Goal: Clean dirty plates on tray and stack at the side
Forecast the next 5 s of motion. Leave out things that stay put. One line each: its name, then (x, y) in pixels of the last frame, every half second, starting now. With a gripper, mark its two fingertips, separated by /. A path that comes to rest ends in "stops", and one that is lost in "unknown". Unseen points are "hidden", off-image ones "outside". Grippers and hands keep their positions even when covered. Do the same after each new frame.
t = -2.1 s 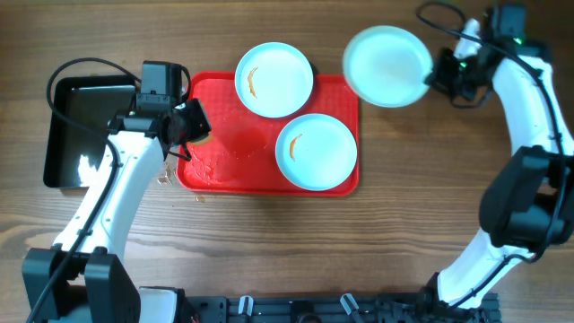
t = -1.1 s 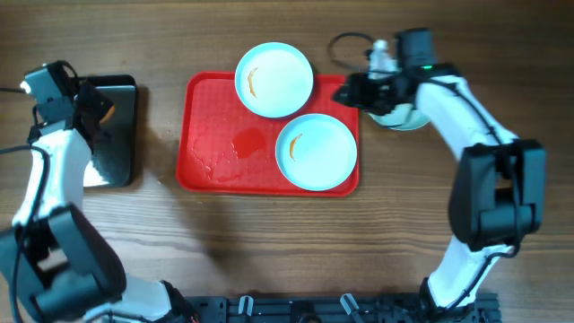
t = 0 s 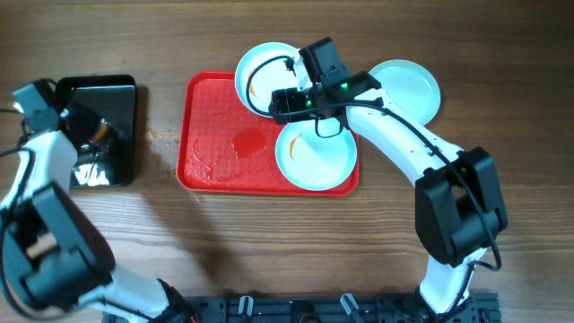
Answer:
light blue plate: (274, 80) (274, 80) (274, 80) (274, 80) (274, 80) (256, 103) (239, 125) (226, 142) (225, 150) (229, 139) (232, 132)
orange sponge: (99, 131) (81, 113) (82, 114) (84, 112) (84, 112) (84, 112) (84, 112) (89, 111) (121, 106) (176, 107) (197, 112)
robot's left gripper: (84, 121)/(84, 121) (73, 111)/(73, 111) (76, 113)/(76, 113) (78, 112)/(78, 112) (79, 112)/(79, 112) (79, 112)/(79, 112) (79, 112)/(79, 112) (79, 113)/(79, 113) (119, 108)/(119, 108) (181, 105)/(181, 105) (220, 116)/(220, 116)
robot's right gripper: (270, 109)/(302, 104) (291, 74)/(329, 69) (298, 71)/(325, 72) (305, 79)/(316, 80) (306, 81)/(313, 82) (292, 86)/(292, 86) (268, 126)/(268, 126) (256, 138)/(263, 136) (260, 137)/(260, 137) (268, 128)/(268, 128) (271, 125)/(272, 125)

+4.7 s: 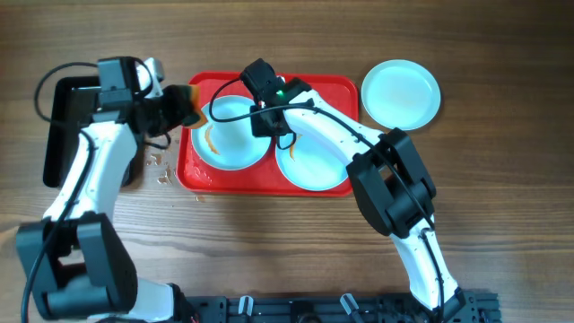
light blue plate: (231, 133) (232, 132) (233, 130) (233, 129) (232, 130) (231, 130) (233, 126) (252, 99) (280, 55) (288, 47) (309, 63)
orange sponge: (194, 107) (199, 116) (203, 125) (208, 134) (208, 135) (209, 136) (209, 137) hidden (203, 128) stops
robot's left gripper: (193, 106)/(193, 106) (231, 121)/(231, 121) (228, 134)/(228, 134) (199, 127)/(199, 127) (221, 116)/(221, 116) (219, 130)/(219, 130) (181, 126)/(181, 126) (189, 115)/(189, 115) (196, 116)/(196, 116) stops
robot's right gripper: (270, 126)/(270, 126) (272, 125)/(272, 125) (272, 125)/(272, 125) (272, 125)/(272, 125) (272, 125)/(272, 125) (273, 125)/(273, 125) (266, 126)/(267, 126) (284, 95)/(284, 95) (314, 27)/(314, 27) (297, 29)/(298, 29) (312, 29)/(312, 29)

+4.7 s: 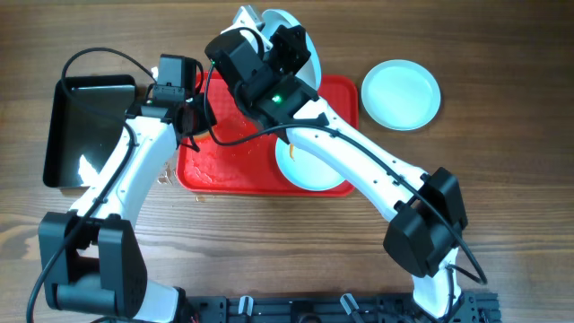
light blue plate: (288, 53) (323, 70) (379, 72) (404, 89) (401, 94) stops
light blue plate: (316, 152) (316, 152) (316, 152) (316, 152) (316, 152) (316, 152) (316, 152) (316, 152) (297, 147) (265, 142) (258, 143)
robot's right gripper: (300, 29)/(300, 29) (345, 42)/(345, 42) (431, 58)/(431, 58) (435, 85)/(453, 93) (373, 82)/(394, 90) (319, 109)/(336, 103) (326, 121)/(342, 114) (330, 127)/(345, 120) (330, 127)/(332, 125) (277, 126)/(293, 117) (280, 132)/(319, 133)

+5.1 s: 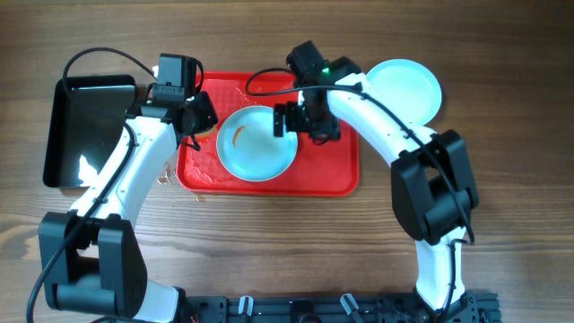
orange sponge: (204, 127) (204, 127) (204, 127) (206, 126) (212, 124) (218, 122) (237, 144) (248, 143) hidden hidden hidden
robot's left gripper: (199, 114)/(199, 114) (199, 114)/(199, 114) (199, 114)/(199, 114) (200, 114)/(201, 114) (211, 115)/(211, 115) (215, 115)/(215, 115) (236, 136)/(237, 136) (249, 137)/(249, 137) (246, 140)/(246, 140) (211, 128)/(211, 128) (243, 133)/(243, 133)
robot's right gripper: (275, 137)/(314, 140) (269, 157)/(301, 173) (282, 159)/(297, 168) (287, 146)/(289, 146) (289, 130)/(290, 130) (286, 138)/(291, 137) (286, 138)/(287, 138) (288, 133)/(288, 133) stops

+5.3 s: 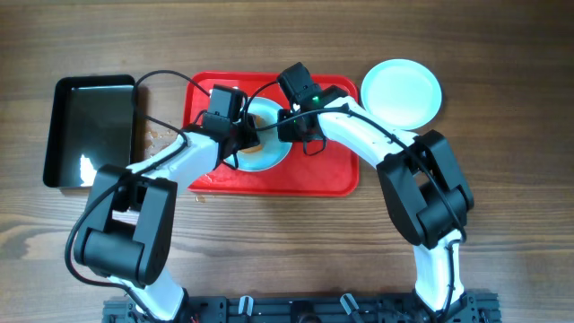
light blue plate: (255, 135) (254, 134) (253, 137) (252, 139) (251, 139) (269, 114) (286, 88) (321, 59) (329, 59) (330, 74) (358, 76)
robot's left gripper: (249, 130)/(249, 130) (216, 123)/(216, 123) (218, 112)/(218, 112) (247, 140)/(247, 140) (211, 134)/(211, 134) (193, 120)/(193, 120) (216, 125)/(217, 125) (220, 126)/(220, 126) (221, 127)/(221, 127) (223, 131)/(224, 131) (224, 131)/(224, 131)
robot's right gripper: (291, 133)/(291, 133) (288, 135)/(288, 135) (289, 136)/(289, 136) (289, 136)/(290, 136) (288, 137)/(288, 137) (293, 130)/(294, 130) (323, 70)/(323, 70) (345, 45)/(345, 45) (352, 40)/(352, 40) (355, 45)/(355, 45) (383, 63)/(383, 63)

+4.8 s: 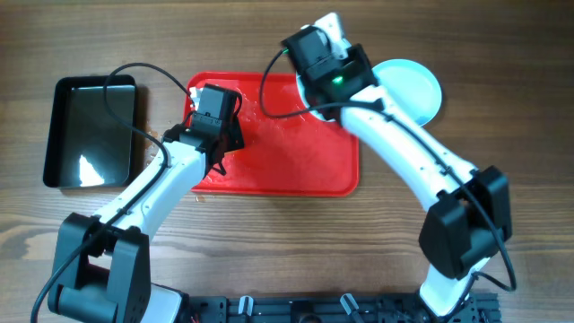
light blue plate: (330, 83) (401, 66) (403, 82) (401, 93) (401, 93) (401, 93) (401, 93) (401, 93) (401, 93) (401, 93) hidden
robot's left gripper: (224, 131)/(224, 131) (224, 131)/(224, 131) (225, 129)/(225, 129) (221, 116)/(221, 116) (116, 113)/(116, 113) (81, 139)/(95, 122) (97, 135)/(113, 117) (119, 138)/(146, 107) stops
robot's right gripper: (358, 59)/(358, 59) (448, 71)/(448, 71) (440, 92)/(454, 101) (390, 81)/(418, 100) (285, 103)/(319, 104) (264, 114)/(298, 109) (267, 96)/(304, 89) (286, 87)/(329, 76) (289, 92)/(332, 83) (286, 85)/(329, 78) (312, 84)/(360, 77)

